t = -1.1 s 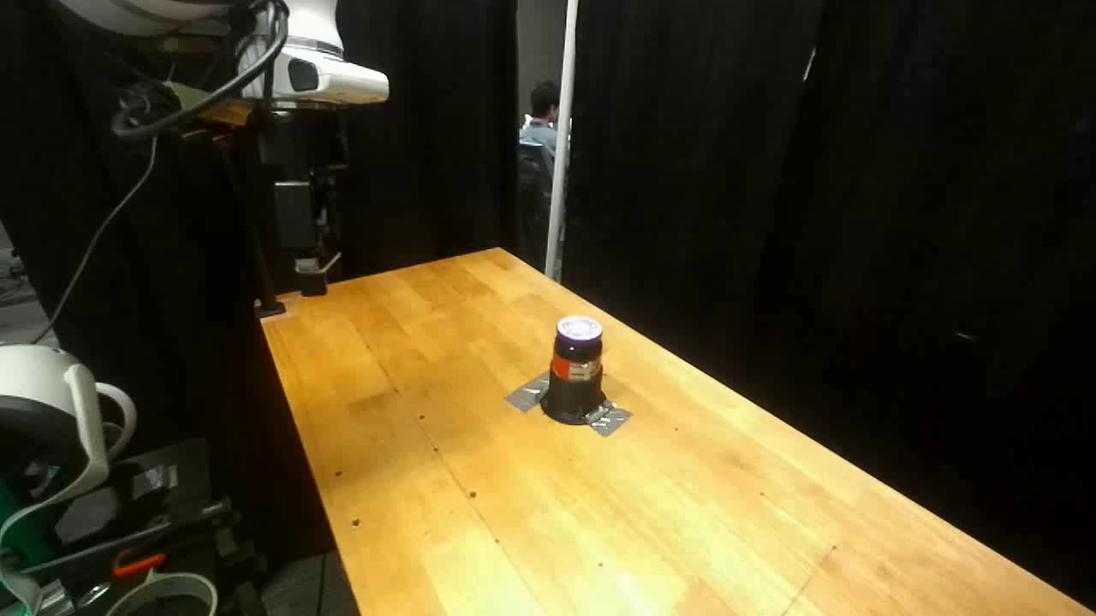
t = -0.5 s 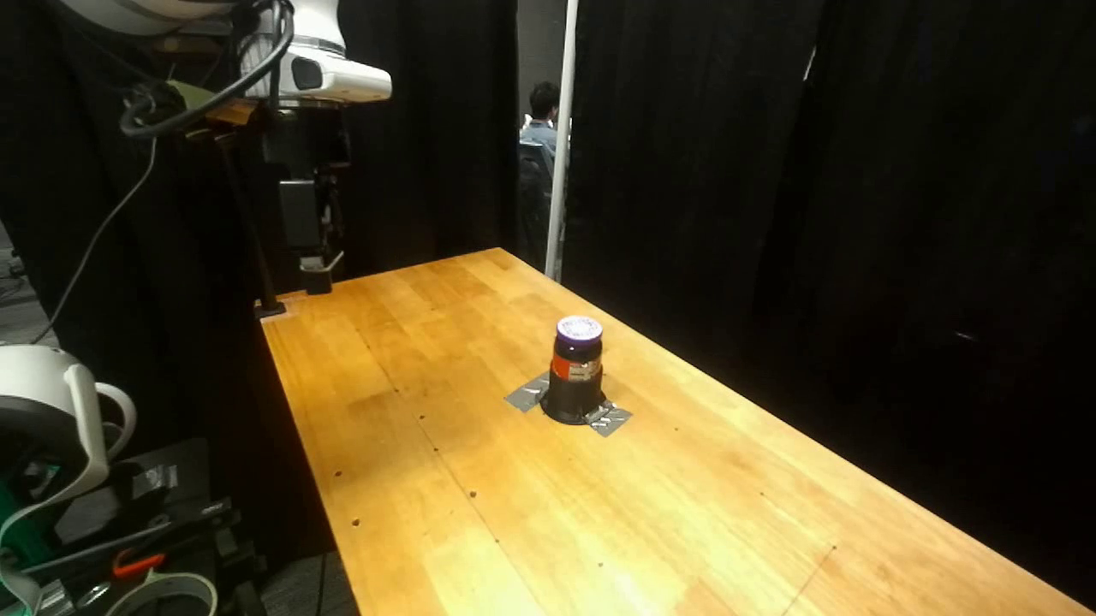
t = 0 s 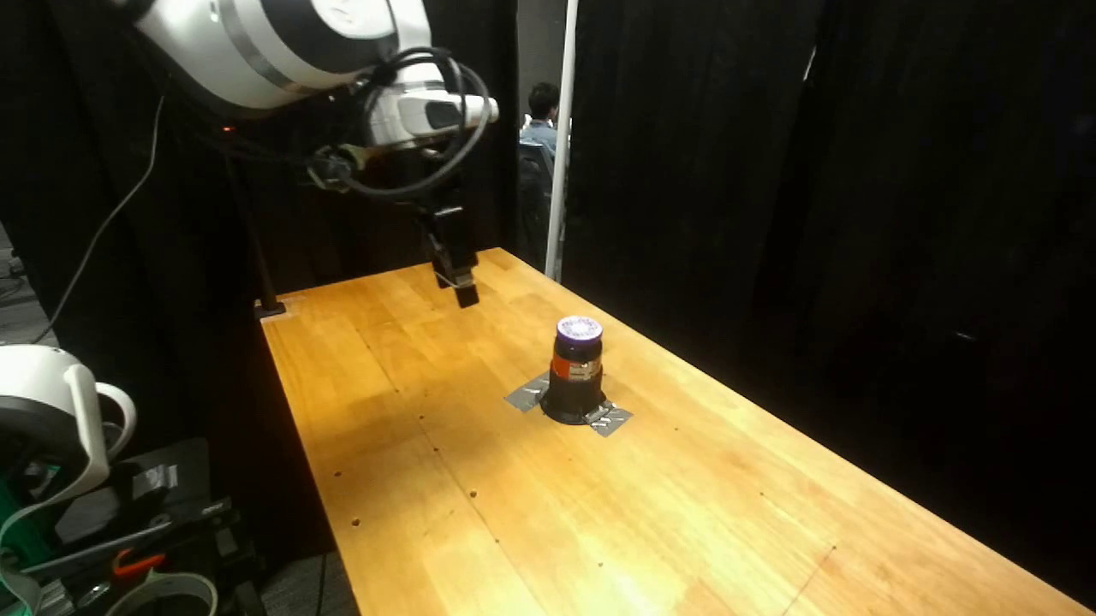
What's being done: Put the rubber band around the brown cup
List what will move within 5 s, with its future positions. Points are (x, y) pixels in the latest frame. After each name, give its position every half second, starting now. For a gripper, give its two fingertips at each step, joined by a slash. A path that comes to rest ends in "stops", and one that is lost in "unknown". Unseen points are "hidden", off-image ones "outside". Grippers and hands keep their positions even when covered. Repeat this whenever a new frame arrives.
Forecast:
thin rubber band: (455, 279) (553, 287) (590, 299) (597, 312) (596, 322) (589, 330) (571, 339) (554, 346) (544, 357) (555, 360) (569, 349)
gripper: (466, 301)/(446, 284) (591, 315)/(552, 291) (615, 325)/(574, 299) (622, 342)/(581, 317) (616, 361)/(575, 335) (608, 356)/(567, 331) (588, 366)/(546, 340) (570, 373)/(528, 347) (560, 379)/(527, 359) (539, 386)/(530, 380) (558, 374)/(549, 368)

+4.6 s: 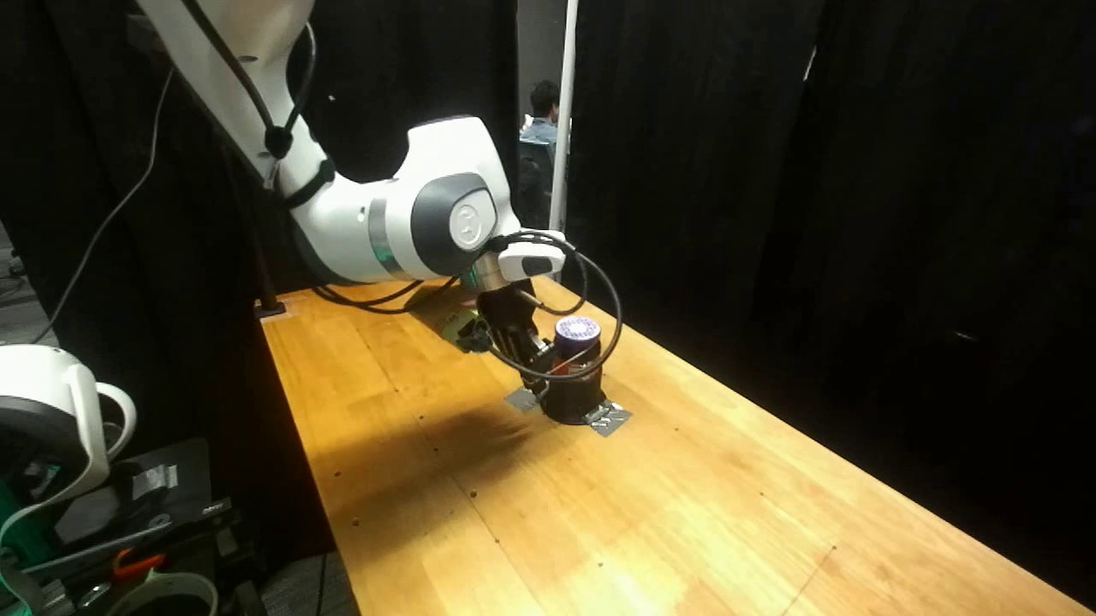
thin rubber band: (558, 358) (571, 346) (566, 342) (559, 339) (556, 343) (553, 348) (563, 349) (579, 347) stops
gripper: (538, 388)/(530, 383) (563, 365)/(555, 359) (550, 338)/(542, 332) (528, 340)/(522, 334) (518, 367)/(513, 361) (517, 362)/(514, 354) (518, 359)/(516, 352) (520, 350)/(518, 344) (539, 340)/(535, 335) (587, 330)/(582, 326) (562, 300)/(556, 298)

